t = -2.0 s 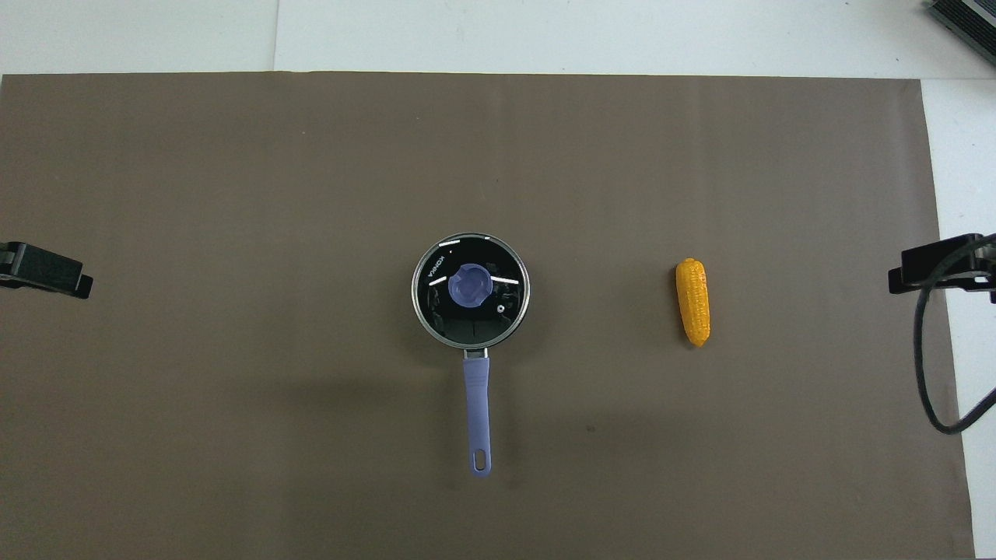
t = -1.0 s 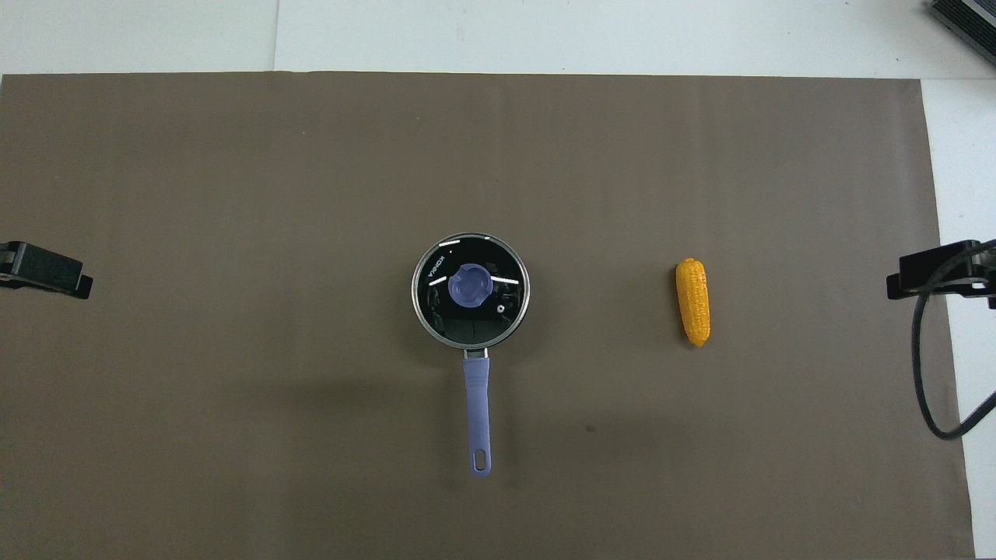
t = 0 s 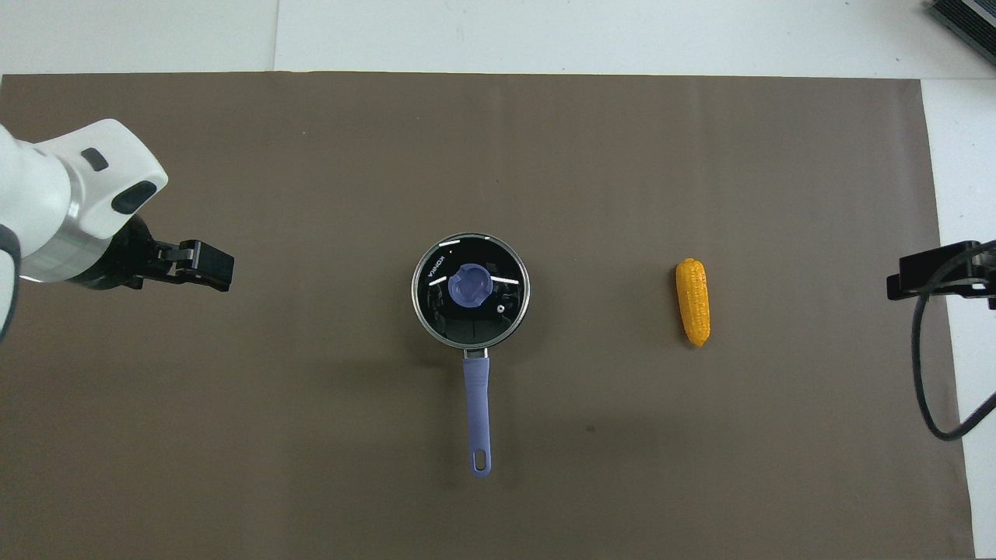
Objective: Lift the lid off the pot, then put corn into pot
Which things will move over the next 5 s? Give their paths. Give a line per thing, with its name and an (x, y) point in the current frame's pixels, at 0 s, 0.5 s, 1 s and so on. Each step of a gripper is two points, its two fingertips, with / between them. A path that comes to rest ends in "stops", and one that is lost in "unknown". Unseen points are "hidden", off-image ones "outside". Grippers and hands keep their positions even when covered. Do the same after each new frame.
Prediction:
robot's left gripper: (223, 280)/(142, 278) (314, 263)/(240, 269) (393, 263)/(326, 271) (451, 264)/(389, 276) (496, 261)/(435, 272) (498, 266)/(437, 276) (503, 275)/(443, 283) (498, 275)/(438, 283) (493, 276)/(442, 283) (484, 279)/(450, 284) (470, 270)/(442, 275)
robot's right gripper: (985, 300)/(891, 291) (985, 300)/(891, 291) (985, 300)/(891, 291) (944, 276)/(857, 268) (860, 263)/(787, 257) (778, 246)/(716, 244) (742, 267)/(686, 266) (705, 287)/(654, 290) (699, 287)/(660, 290) (691, 283)/(670, 285) (703, 277)/(681, 280)

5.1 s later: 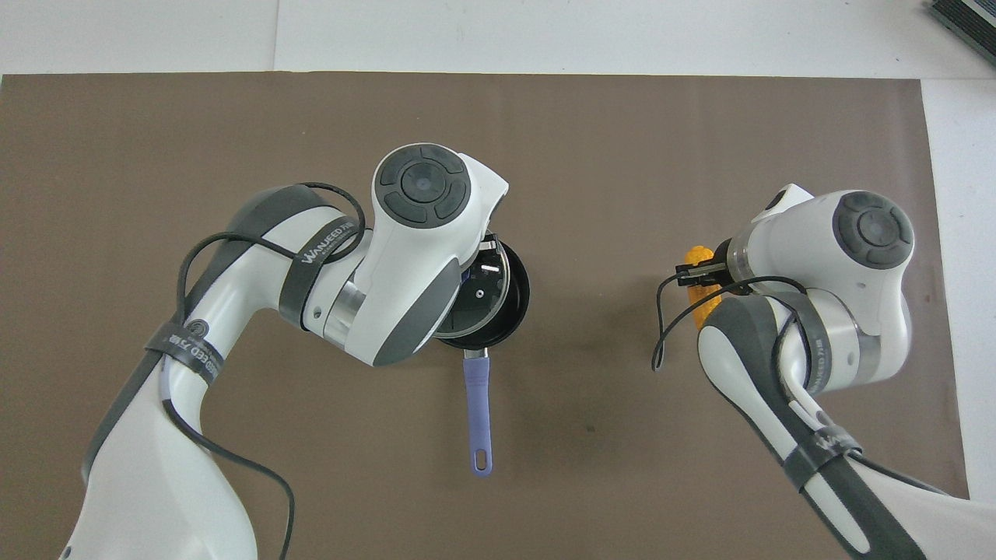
glass lid with blue knob: (453, 282) (373, 244) (290, 225) (229, 233) (174, 260) (146, 282) (157, 285) (161, 288) (169, 287) (183, 282) (193, 278)
yellow corn cob: (705, 291) (644, 292) (544, 302) (502, 300) (479, 297) (475, 296) stops
robot's left gripper: (462, 265)/(434, 271) (385, 228)/(356, 235) (288, 210)/(259, 217) (206, 234)/(177, 241) (153, 262)/(125, 271) (160, 270)/(134, 279) (164, 272)/(139, 280) (167, 274)/(142, 282) (182, 267)/(134, 283) (211, 244)/(154, 258) (208, 224)/(146, 231)
robot's right gripper: (706, 277)/(683, 280) (651, 277)/(626, 280) (541, 289)/(516, 290) (490, 304)/(467, 306) (487, 295)/(463, 296) (485, 289)/(462, 289) (480, 283)/(457, 285) (477, 278)/(455, 280) (480, 279)/(458, 281) (489, 279)/(443, 284) (487, 271)/(433, 272)

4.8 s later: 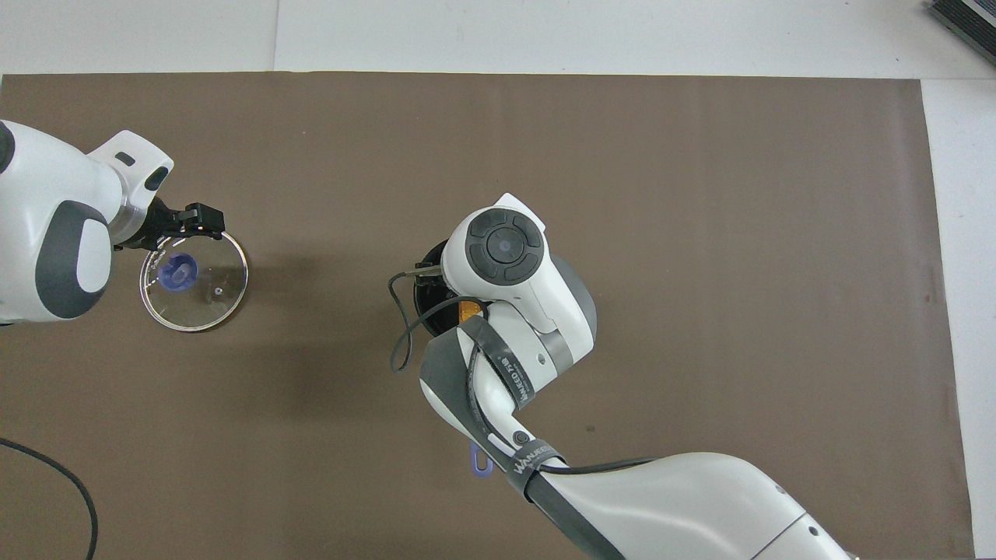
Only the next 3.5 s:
robot's left gripper: (214, 230)/(154, 241) (217, 220)/(152, 224) (188, 235)/(117, 235) (158, 265)/(82, 263) (120, 289)/(37, 286) (87, 285)/(0, 286) stops
robot's right gripper: (485, 275)/(436, 278) (517, 261)/(457, 258) (684, 215)/(616, 196) (854, 241)/(776, 215) (936, 262)/(846, 236) (944, 266)/(853, 248) (949, 283)/(858, 266) (955, 280)/(863, 269)

